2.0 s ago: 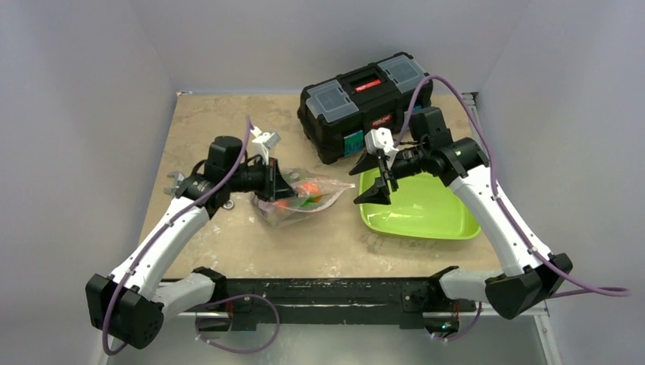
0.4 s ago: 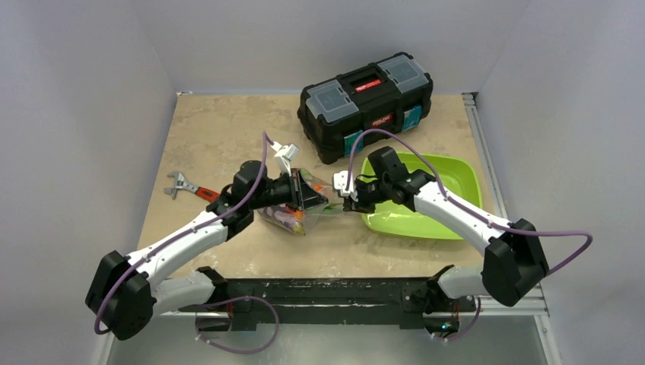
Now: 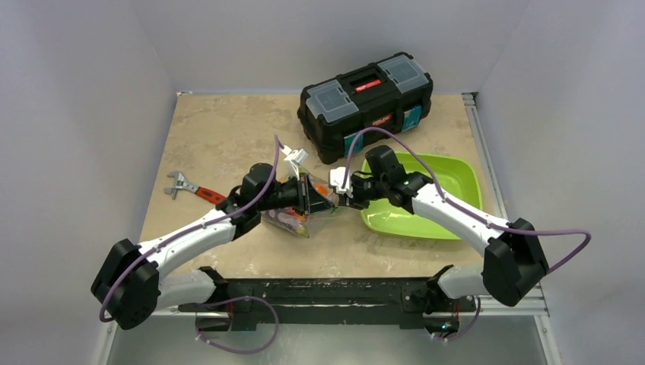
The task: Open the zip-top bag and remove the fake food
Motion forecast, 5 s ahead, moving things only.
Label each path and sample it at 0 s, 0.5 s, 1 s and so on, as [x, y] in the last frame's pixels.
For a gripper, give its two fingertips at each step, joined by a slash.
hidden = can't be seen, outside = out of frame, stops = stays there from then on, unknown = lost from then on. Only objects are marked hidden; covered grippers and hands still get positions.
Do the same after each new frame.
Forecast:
robot's left gripper: [334, 205]/[334, 205] [332, 208]/[332, 208] [329, 213]/[329, 213] [318, 215]/[318, 215] [313, 220]/[314, 220] [308, 219]/[308, 219] [306, 220]/[306, 220] [307, 221]/[307, 221] [324, 226]/[324, 227] [320, 225]/[320, 225] [317, 228]/[317, 228]
robot's right gripper: [337, 204]/[337, 197] [336, 209]/[336, 195] [334, 218]/[333, 204] [330, 218]/[330, 206] [323, 215]/[323, 213] [329, 220]/[329, 219] [338, 217]/[338, 216] [339, 215]/[339, 214] [330, 215]/[330, 214] [331, 222]/[330, 214] [323, 220]/[323, 217]

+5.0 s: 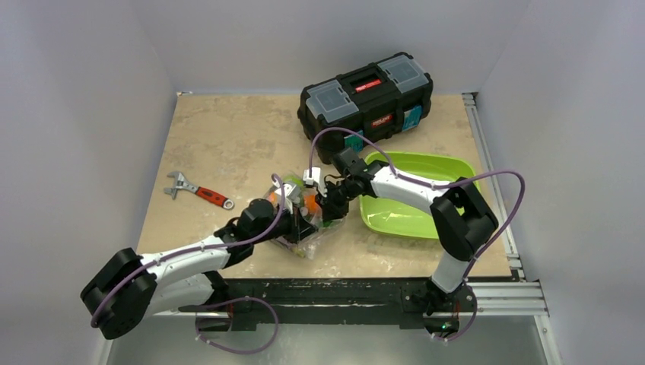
clear zip-top bag of fake food: [300, 215] [290, 212] [280, 209] [279, 211] [279, 214] [278, 215] [277, 215] [272, 215] [265, 215] [274, 207] [289, 198]
long green chili pepper: [310, 222] hidden hidden hidden hidden hidden [294, 224] hidden hidden hidden [293, 208]
robot's left gripper: [317, 228]/[317, 228] [312, 221]/[312, 221] [310, 223]/[310, 224] [306, 222]/[307, 222] [304, 223]/[304, 223] [303, 226]/[304, 226] [302, 229]/[303, 229] [301, 227]/[303, 228] [301, 227]/[302, 228] [301, 228]/[302, 229] [295, 219]/[307, 227]
robot's right gripper: [323, 220]/[323, 217] [320, 224]/[322, 214] [309, 223]/[314, 206] [309, 217]/[309, 215] [307, 221]/[307, 220] [314, 224]/[311, 211] [305, 223]/[305, 219] [299, 229]/[299, 220] [293, 229]/[295, 220] [294, 220]/[295, 217] [313, 210]/[314, 208]

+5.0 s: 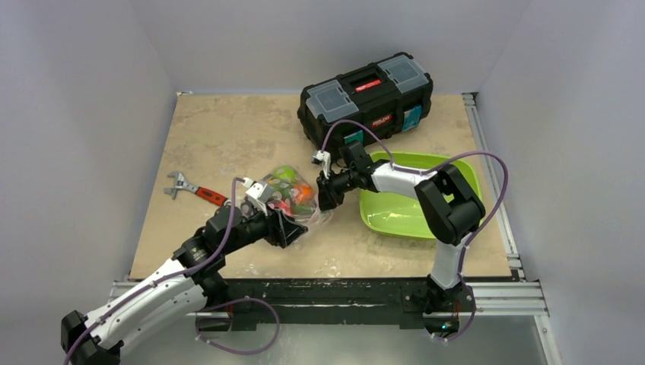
small red fake fruit: [283, 208] [288, 214] [291, 217] [288, 215] [284, 215] [286, 214] [291, 212] [301, 211] [302, 207] hidden hidden
robot's left gripper: [294, 219]/[306, 227] [280, 225]/[298, 231] [284, 230]/[301, 237] [273, 223]/[295, 230] [254, 206]/[277, 203] [263, 205]/[277, 202] [268, 201]/[273, 201] [270, 200]/[286, 200] [291, 219]/[311, 235] [275, 210]/[301, 221] [309, 230]/[310, 230]
robot's right gripper: [314, 210]/[314, 208] [319, 204]/[319, 203] [317, 208]/[318, 207] [317, 213]/[319, 209] [310, 217]/[315, 206] [307, 214]/[308, 211] [310, 206]/[311, 205] [312, 208]/[313, 207] [308, 197]/[310, 196] [307, 199]/[309, 199] [304, 201]/[305, 201]

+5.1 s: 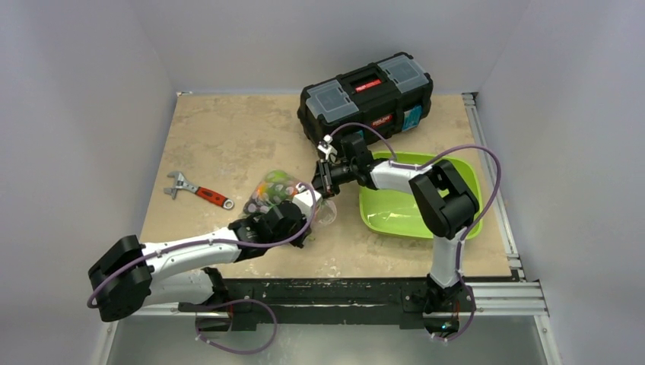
clear zip-top bag of fake food: [285, 202] [295, 194] [298, 192] [296, 195] [295, 198] [296, 198] [296, 198] [294, 198] [291, 198] [290, 199] [290, 206]
long green chili pepper: [290, 206] [299, 201] [302, 200] [302, 205] [302, 208] stops
robot's left gripper: [310, 230]/[311, 230] [291, 219]/[292, 219] [303, 228]/[303, 228] [307, 234]/[307, 234] [306, 235]/[306, 235] [306, 236]/[306, 236] [306, 235]/[307, 235] [309, 235]/[309, 235] [310, 235]/[310, 235] [311, 234]/[311, 234] [315, 241]/[315, 241]
robot's right gripper: [303, 199]/[304, 199] [322, 190]/[323, 190] [321, 195]/[322, 195] [325, 206]/[331, 200] [323, 200]/[326, 195] [327, 206]/[330, 201] [333, 197]/[335, 190] [327, 211]/[329, 205] [320, 217]/[323, 208] [319, 214]/[323, 207] [307, 220]/[308, 218]

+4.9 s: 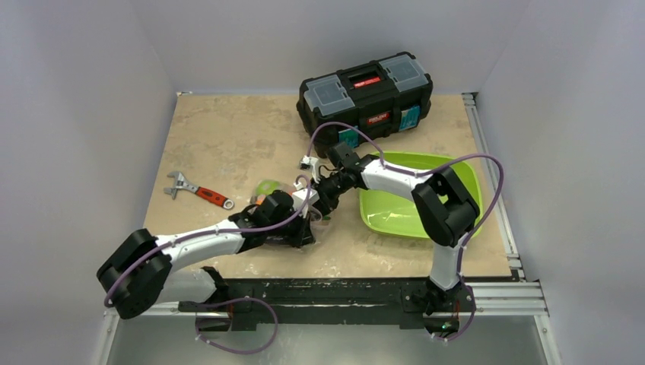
clear zip-top bag of fake food: [289, 208] [295, 195] stops
long green chili pepper: [300, 214] [307, 204] [316, 204] [332, 203] [347, 211] [358, 211] [376, 200] [393, 194] [402, 192] stops
robot's left gripper: [315, 240]/[315, 240] [304, 235]/[305, 235] [292, 228]/[293, 228] stops
robot's right gripper: [309, 219]/[310, 218] [323, 202]/[324, 201] [339, 206]/[340, 204] [365, 204]/[366, 200] [379, 211]/[381, 208] [391, 211]/[392, 208] [411, 203]/[412, 200] [428, 200]/[430, 196] [437, 199]/[438, 196] stops

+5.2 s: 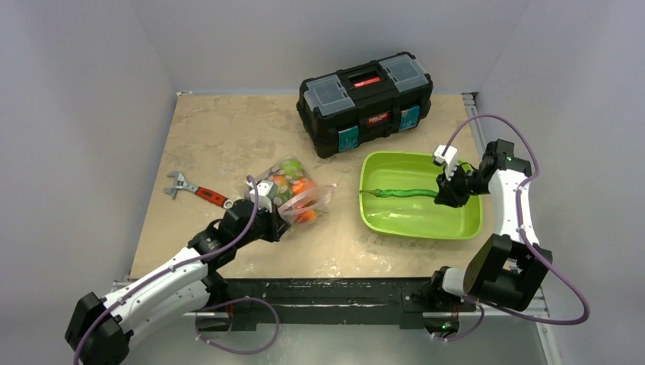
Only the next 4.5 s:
long green chili pepper: [404, 193] [407, 194] [414, 199] [415, 200] [415, 200] hidden hidden hidden hidden hidden
robot's left gripper: [289, 224]/[289, 224] [288, 223]/[289, 224] [292, 224]/[292, 225] [296, 227]/[297, 227] [300, 228]/[300, 228] [301, 229]/[302, 229] [305, 231]/[305, 231] [304, 237]/[304, 237] stops
robot's right gripper: [436, 200]/[438, 197] [436, 202]/[441, 194] [424, 201]/[431, 186] [371, 220]/[364, 194] [322, 203]/[322, 196] [319, 207]/[319, 205] [312, 222]/[316, 211] [308, 232]/[313, 213] [309, 233]/[311, 220] [315, 233]/[314, 220]

